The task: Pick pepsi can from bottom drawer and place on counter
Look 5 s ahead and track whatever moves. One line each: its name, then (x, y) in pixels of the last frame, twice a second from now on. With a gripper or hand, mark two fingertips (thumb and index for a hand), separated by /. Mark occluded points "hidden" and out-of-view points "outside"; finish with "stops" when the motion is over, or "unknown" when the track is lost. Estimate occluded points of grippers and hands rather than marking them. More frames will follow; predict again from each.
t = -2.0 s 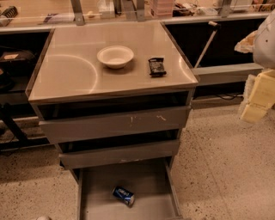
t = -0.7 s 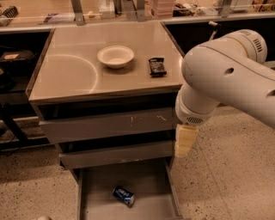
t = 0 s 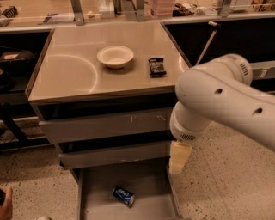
robot gripper with yellow padded fingers: (174, 172)/(179, 149) (168, 187)/(173, 163) (163, 202)/(168, 178) (156, 213)/(161, 189) (147, 216)/(154, 192) (138, 218)/(146, 196) (132, 218)/(141, 193) (130, 215)/(141, 189) (130, 212)/(141, 188) (125, 209)/(136, 186) (121, 208)/(133, 186)
human hand: (0, 196)/(9, 187) (0, 198)/(9, 188) (0, 200)/(9, 189) (0, 203)/(8, 192) (0, 207)/(6, 197) (0, 211)/(3, 202) (0, 208)/(16, 195) (5, 205)/(19, 195) (0, 202)/(2, 190) outside outside

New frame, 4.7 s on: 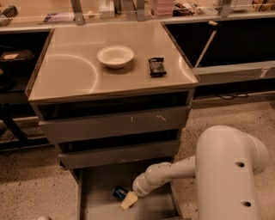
blue pepsi can: (123, 196) (123, 196) (123, 196) (123, 196) (123, 196) (123, 196) (121, 197) (119, 198) (119, 196) (119, 194) (116, 196)
robot gripper with yellow padded fingers: (123, 208)/(135, 186) (121, 208)/(133, 186) (118, 208)/(130, 187) (116, 209)/(128, 188) (115, 212)/(128, 190) (116, 212)/(128, 192) (118, 208)/(127, 194) (119, 205)/(126, 196) (119, 204)/(126, 193) (119, 202)/(127, 191) (117, 205)/(125, 192)
human hand: outside outside outside (1, 201)/(14, 191) (2, 204)/(15, 196) (3, 206)/(15, 199) outside outside outside outside outside

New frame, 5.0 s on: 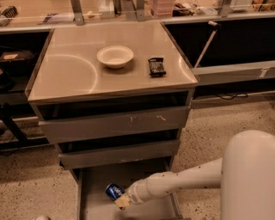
blue pepsi can: (116, 196) (114, 193) (114, 189) (115, 183) (113, 168) (112, 157) (114, 155) (113, 144) (108, 125) (103, 111) (97, 99)
robot gripper with yellow padded fingers: (117, 205)/(125, 192) (114, 202)/(122, 188) (113, 199)/(122, 184) (114, 193)/(123, 177) (113, 179)/(122, 161) (112, 168)/(121, 150) (114, 165)/(123, 147) (113, 155)/(122, 136) (108, 137)/(118, 117) (103, 122)/(113, 103) (97, 109)/(107, 91)

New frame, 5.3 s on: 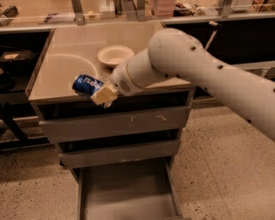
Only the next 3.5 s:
blue pepsi can: (93, 91) (82, 79) (70, 68) (62, 62) (60, 65) (62, 69) stops
robot gripper with yellow padded fingers: (93, 100)/(103, 83) (82, 87)/(91, 71) (70, 74)/(79, 59) (62, 67)/(70, 53) (60, 70)/(67, 56) (61, 73)/(68, 59) stops

